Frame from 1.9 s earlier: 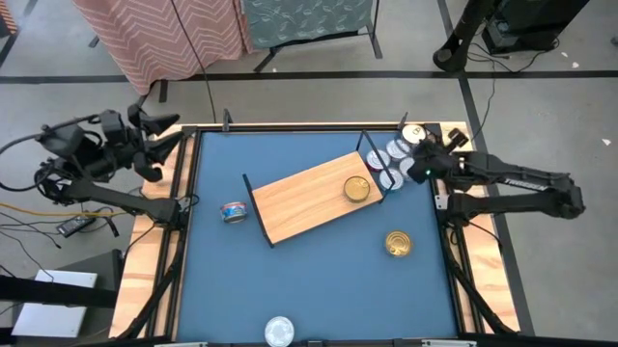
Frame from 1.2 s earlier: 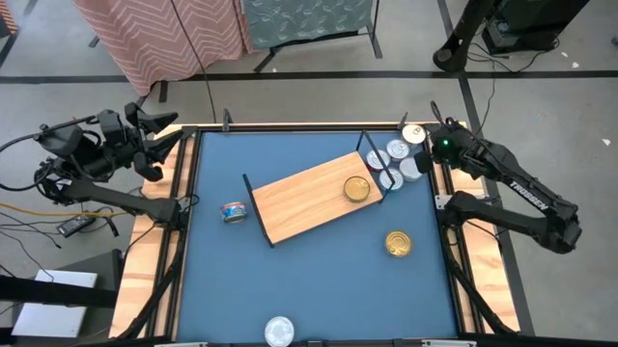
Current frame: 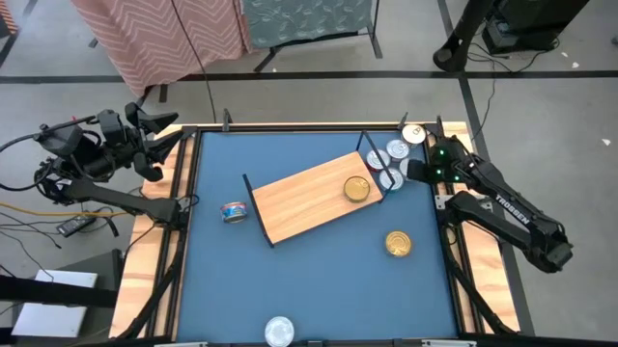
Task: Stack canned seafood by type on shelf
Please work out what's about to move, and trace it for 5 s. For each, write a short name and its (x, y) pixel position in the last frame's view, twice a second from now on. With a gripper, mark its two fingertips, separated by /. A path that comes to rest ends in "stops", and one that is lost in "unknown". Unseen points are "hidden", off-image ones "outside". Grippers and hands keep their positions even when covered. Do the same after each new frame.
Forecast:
robot's right gripper: (411, 174)/(411, 174) (413, 173)/(413, 173) (411, 190)/(411, 190) (406, 197)/(407, 197) (392, 166)/(392, 166) (402, 175)/(405, 169) (411, 189)/(414, 172) (426, 176)/(429, 158) (412, 165)/(417, 148) (415, 176)/(420, 155) (416, 187)/(421, 167)

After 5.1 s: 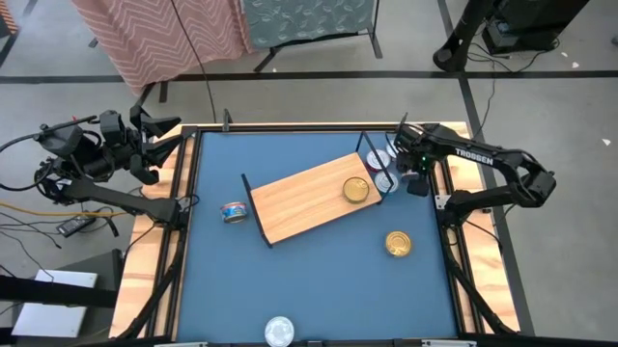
silver can with plain lid: (412, 174) (412, 174) (414, 168) (414, 138) (408, 124) (378, 140) (347, 155) (325, 170) (326, 176) (333, 170) (331, 176)
robot's left gripper: (184, 120)/(187, 137) (184, 120)/(187, 137) (184, 120)/(187, 137) (184, 120)/(187, 137) (184, 120)/(187, 138) (187, 124)/(191, 141) (189, 127)/(191, 146) (189, 129)/(191, 148) (191, 136)/(190, 155) stops
robot's right gripper: (416, 188)/(420, 167) (421, 185)/(422, 176) (426, 186)/(427, 178) (420, 149)/(425, 141) (411, 132)/(417, 128) (354, 157)/(360, 153) (331, 158)/(340, 157) (315, 184)/(322, 188) (321, 172)/(328, 177) (326, 178)/(332, 183) (325, 182)/(332, 188)

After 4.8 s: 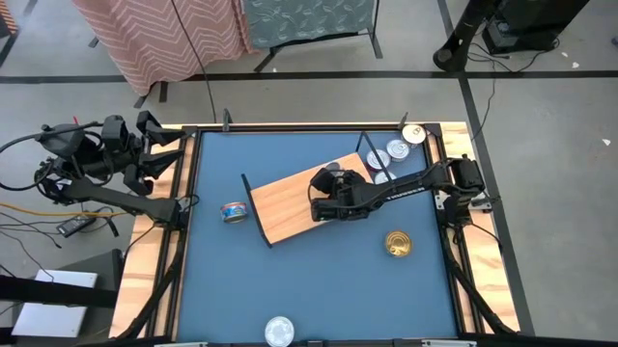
silver can with plain lid: (332, 173) (327, 180) (318, 187) (313, 188) (313, 188) (313, 188) hidden (313, 188) stops
robot's left gripper: (189, 134)/(187, 152) (189, 133)/(187, 152) (189, 133)/(187, 152) (189, 135)/(186, 154) (189, 135)/(186, 154) (189, 135)/(186, 154) (189, 135)/(186, 154) (200, 139)/(198, 157) (255, 149)/(262, 163) (277, 169)/(285, 183) (284, 183)/(289, 197)
robot's right gripper: (326, 180)/(333, 185) (323, 185)/(330, 191) (319, 190)/(328, 195) (312, 192)/(327, 200) (283, 218)/(288, 216) (291, 222)/(291, 221) (291, 212)/(291, 212) (324, 195)/(324, 195) (349, 178)/(349, 178) (405, 159)/(405, 159) (422, 152)/(422, 151)

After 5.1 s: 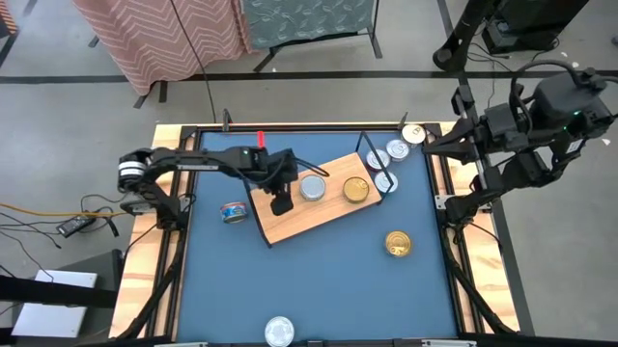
silver can with plain lid: (313, 188) (315, 186) (320, 182) (324, 179) (324, 179) (324, 179) (324, 179) (327, 178) (332, 176) (335, 175) (339, 172)
robot's left gripper: (285, 186)/(290, 199) (292, 188)/(297, 200) (307, 168)/(313, 181) (315, 165)/(318, 179) (306, 163)/(308, 174) (304, 169)/(304, 170) (303, 181)/(303, 181) (311, 183)/(311, 183) (321, 179)/(321, 179) (327, 182)/(327, 182) (329, 174)/(329, 174)
robot's right gripper: (421, 153)/(421, 152) (418, 158)/(418, 158) (414, 161)/(414, 160) (416, 165)/(416, 165) (416, 166)/(415, 165) (416, 166)/(416, 165) (419, 172)/(419, 171) stops

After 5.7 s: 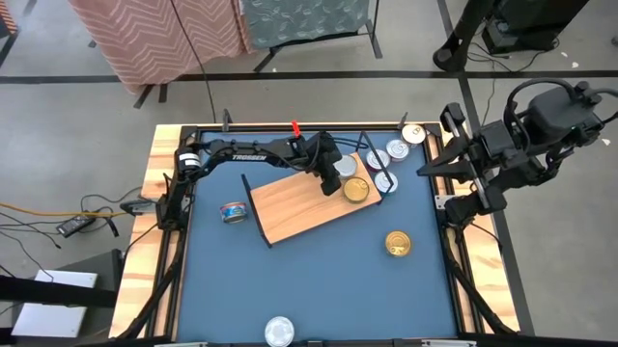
robot's left gripper: (339, 173)/(339, 173) (349, 167)/(349, 167) (272, 168)/(272, 170) (228, 201)/(227, 214) (220, 205)/(218, 224) (222, 182)/(227, 201) (190, 172)/(197, 185) (231, 193)/(234, 205) (234, 201)/(236, 212) (222, 191)/(225, 209) (223, 196)/(227, 213)
robot's right gripper: (418, 175)/(417, 174) (413, 171)/(413, 171) (409, 178)/(409, 178) (407, 178)/(407, 177) (404, 178)/(403, 177) (400, 179)/(400, 178) (392, 179)/(392, 178) (386, 177)/(386, 176) (382, 179)/(382, 178) (382, 180)/(382, 179) (383, 185)/(383, 184)

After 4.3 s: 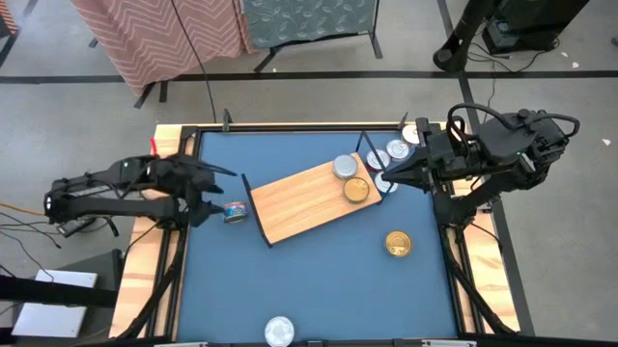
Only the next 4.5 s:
blue-labelled seafood can: (234, 212) (234, 212) (234, 212) (234, 212) (234, 212) (232, 205) (229, 193) (226, 182) (252, 167) (284, 170)
robot's left gripper: (224, 194)/(226, 212) (223, 193)/(226, 210) (224, 201)/(229, 219) (224, 203)/(231, 220) (228, 205)/(235, 220) (229, 209)/(233, 219) (228, 212)/(232, 221) (220, 192)/(226, 201) (244, 156)/(250, 167) (283, 166)/(287, 179)
robot's right gripper: (382, 179)/(382, 178) (383, 186)/(383, 185) (383, 185)/(383, 184) (384, 186)/(383, 185) (389, 196)/(389, 195) (397, 202)/(396, 201) (397, 203)/(397, 202) (397, 204)/(397, 203) (396, 197)/(396, 197) (401, 200)/(401, 199)

